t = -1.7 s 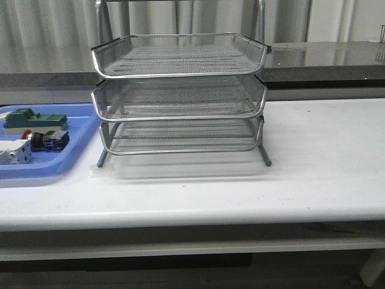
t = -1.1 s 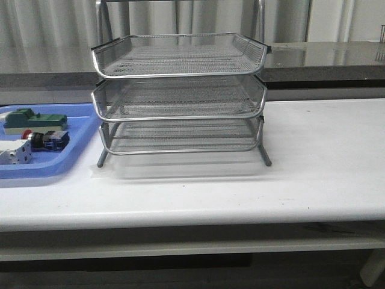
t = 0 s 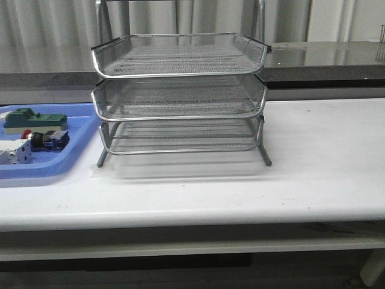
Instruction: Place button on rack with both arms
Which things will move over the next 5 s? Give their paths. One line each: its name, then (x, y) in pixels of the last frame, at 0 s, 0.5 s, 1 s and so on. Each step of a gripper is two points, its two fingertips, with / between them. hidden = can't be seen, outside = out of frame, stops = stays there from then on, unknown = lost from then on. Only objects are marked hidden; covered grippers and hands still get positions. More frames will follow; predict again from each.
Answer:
robot's right gripper: outside outside (332, 75)/(356, 89) (283, 85)/(311, 101) (264, 90)/(290, 106) (251, 99)/(276, 114) (249, 97)/(274, 113) (237, 96)/(259, 114) (238, 101)/(255, 117) (237, 109)/(246, 118) (243, 127)/(251, 136)

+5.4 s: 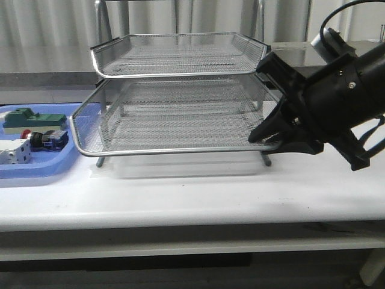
silver mesh tray: (177, 114) (177, 118) (176, 121) stops
robot's right gripper: (256, 146)/(266, 156) (261, 157)/(272, 168) (258, 154)/(289, 178) (265, 104)/(299, 129) (332, 98)/(368, 114) outside outside outside stops

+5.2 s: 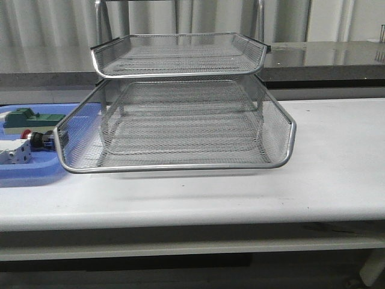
red-capped push button: (46, 140) (46, 140) (46, 140) (46, 140) (46, 140) (46, 140) (46, 140) (46, 140) (45, 139) (33, 115) (6, 58)
robot's left gripper: outside outside outside outside outside/(2, 69) (15, 99)/(27, 116) (24, 125)/(36, 142) (31, 135)/(41, 152) (35, 138)/(41, 149) (39, 119)/(45, 126) outside/(8, 62)

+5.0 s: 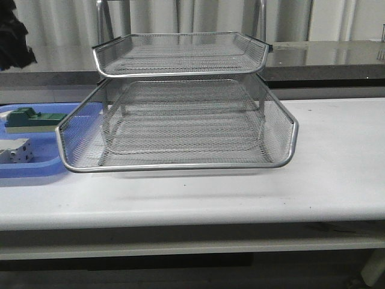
red-capped push button: (6, 58) hidden (81, 19) (137, 74) (170, 116) (171, 129) stops
robot's left gripper: outside/(8, 62) outside (83, 15)/(93, 18) (170, 86)/(180, 93) (169, 100)/(185, 113) (168, 88)/(187, 101) outside outside outside outside outside

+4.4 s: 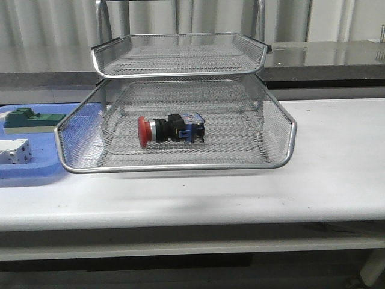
silver mesh tray: (176, 123) (176, 123) (176, 123) (176, 123) (176, 123) (176, 123) (176, 123) (177, 113) (179, 100) (179, 95) (179, 95)
red-capped push button: (171, 129) (171, 129) (171, 129) (171, 129) (171, 129) (171, 129) (171, 129) (173, 116) (175, 100) (176, 93) (176, 93)
robot's right gripper: outside outside outside outside outside (253, 186)/(253, 186) (194, 199)/(194, 199) (197, 151)/(197, 151) (204, 127)/(204, 127) (231, 88)/(231, 88) outside

